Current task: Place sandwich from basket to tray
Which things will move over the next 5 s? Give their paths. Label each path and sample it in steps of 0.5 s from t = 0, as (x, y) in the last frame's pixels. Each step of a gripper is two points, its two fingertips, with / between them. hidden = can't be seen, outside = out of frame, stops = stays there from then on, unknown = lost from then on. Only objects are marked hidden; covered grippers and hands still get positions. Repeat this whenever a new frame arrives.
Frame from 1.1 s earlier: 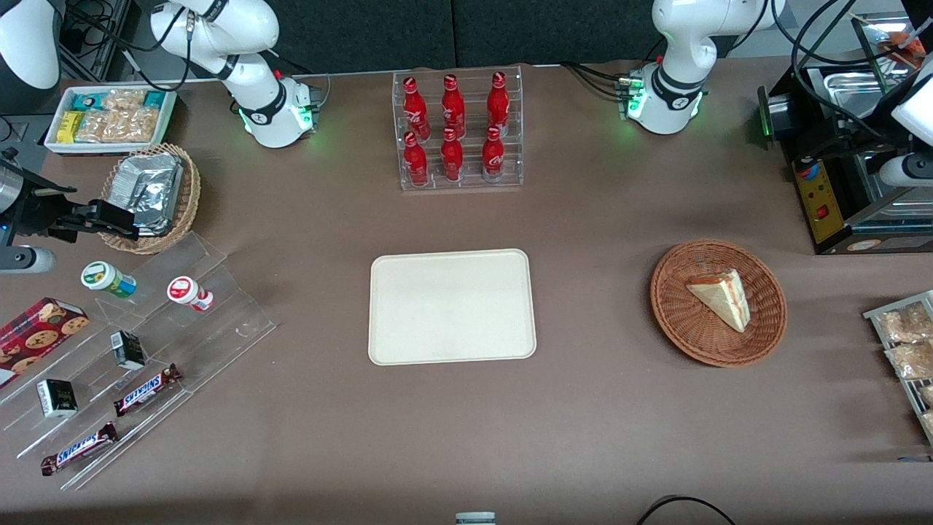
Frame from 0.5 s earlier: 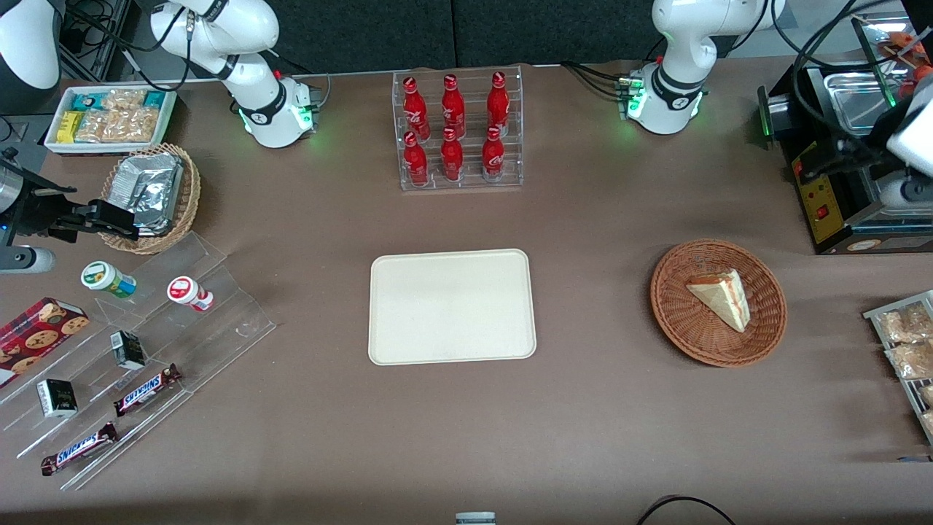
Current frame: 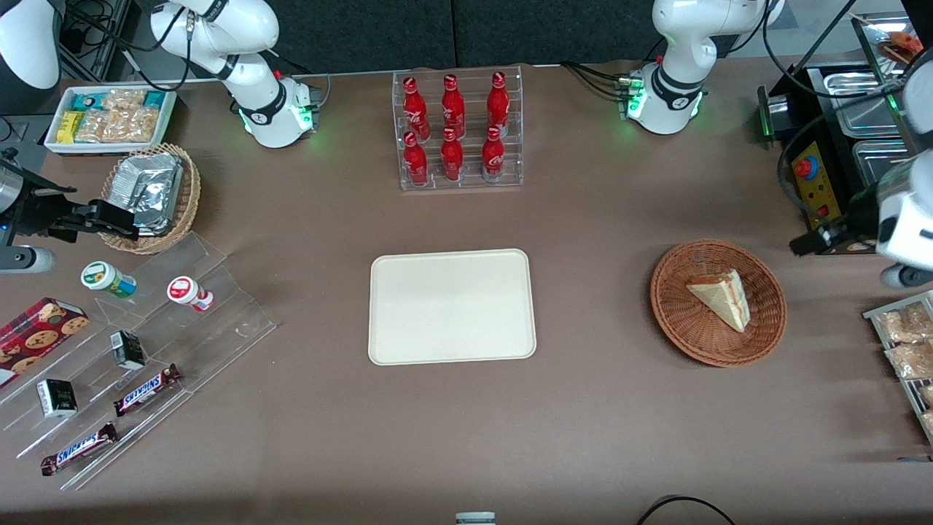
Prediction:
wrapped triangular sandwich: (723, 298) (723, 298) (723, 298) (724, 300) (724, 302) (688, 292) (646, 280) (602, 269) (518, 296) (500, 299) (483, 302)
gripper: (795, 248)/(845, 226) (753, 289)/(787, 262) (733, 295)/(760, 268) (722, 297)/(746, 271) (716, 296)/(734, 273) (722, 289)/(727, 282) (696, 262)/(704, 256) (596, 242)/(606, 238) (514, 265)/(523, 264) (491, 281)/(499, 279) (480, 282)/(489, 281)

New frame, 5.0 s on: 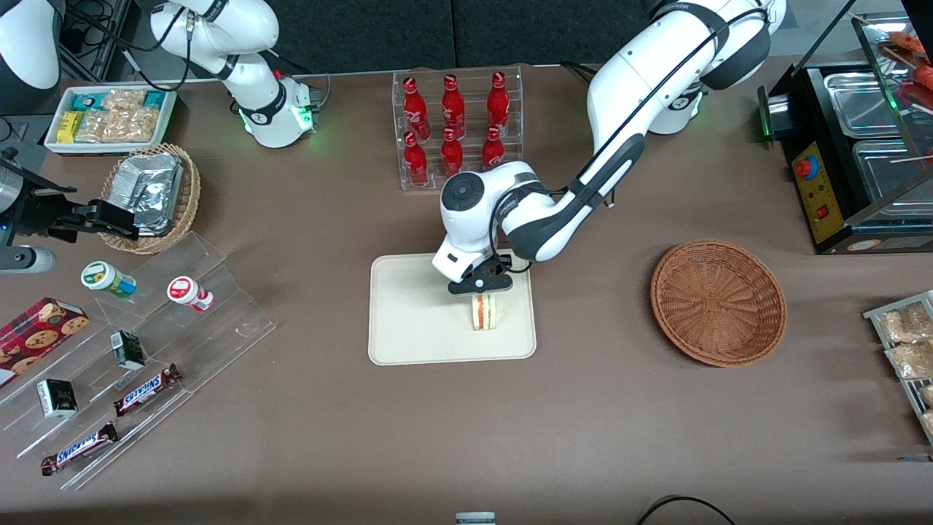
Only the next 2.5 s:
gripper: (480, 282)/(489, 281) (476, 288)/(508, 281) (530, 269)/(577, 248) (631, 249)/(685, 230) (759, 206)/(823, 197) (814, 185)/(879, 184)

